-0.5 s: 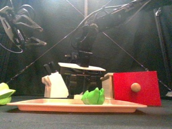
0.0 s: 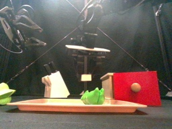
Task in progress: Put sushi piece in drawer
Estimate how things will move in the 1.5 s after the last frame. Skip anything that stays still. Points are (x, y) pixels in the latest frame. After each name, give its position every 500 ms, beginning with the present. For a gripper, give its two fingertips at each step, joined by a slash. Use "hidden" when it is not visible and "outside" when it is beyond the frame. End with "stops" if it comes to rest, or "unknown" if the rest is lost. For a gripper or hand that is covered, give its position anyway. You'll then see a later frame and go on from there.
sushi piece: (86, 78) (116, 61) (132, 63) hidden
robot's right gripper: (75, 80)/(89, 81) (106, 59)/(118, 56) (125, 67)/(140, 62) (123, 67)/(138, 63)

